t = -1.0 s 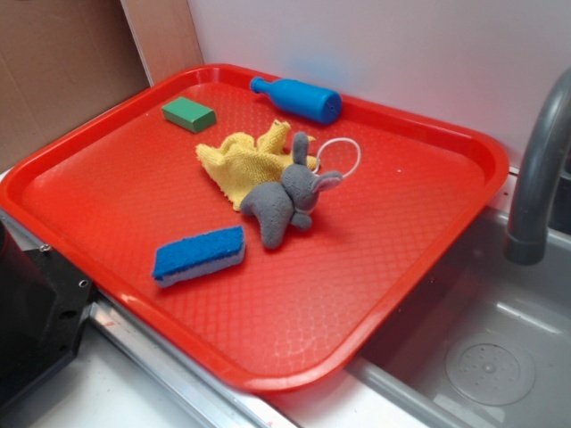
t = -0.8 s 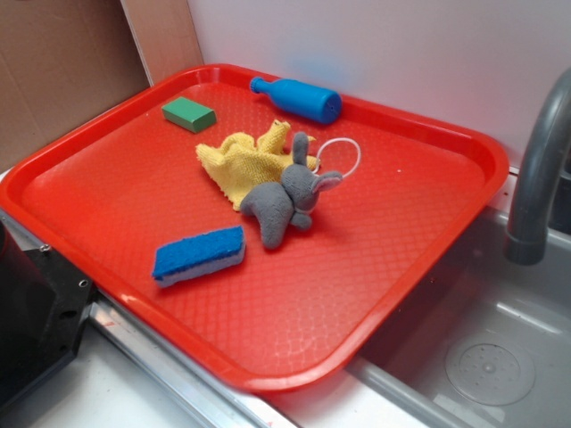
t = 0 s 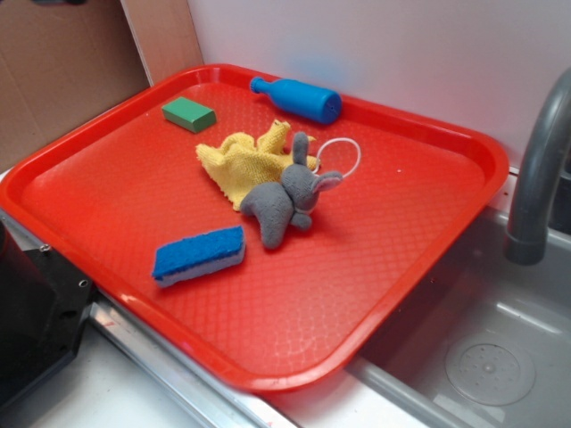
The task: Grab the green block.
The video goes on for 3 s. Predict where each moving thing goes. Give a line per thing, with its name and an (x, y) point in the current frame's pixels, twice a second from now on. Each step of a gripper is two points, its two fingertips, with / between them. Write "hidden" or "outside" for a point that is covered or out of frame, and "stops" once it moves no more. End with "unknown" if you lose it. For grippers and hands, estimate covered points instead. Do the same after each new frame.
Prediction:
green block: (189, 114) (189, 114) (189, 114) (189, 114) (189, 114) (172, 84) (154, 53)
robot's right gripper: outside (74, 25)/(149, 4) (128, 69)/(185, 44) (158, 97)/(206, 75) (167, 114)/(208, 95) (174, 118)/(205, 102) (152, 65)/(194, 61)

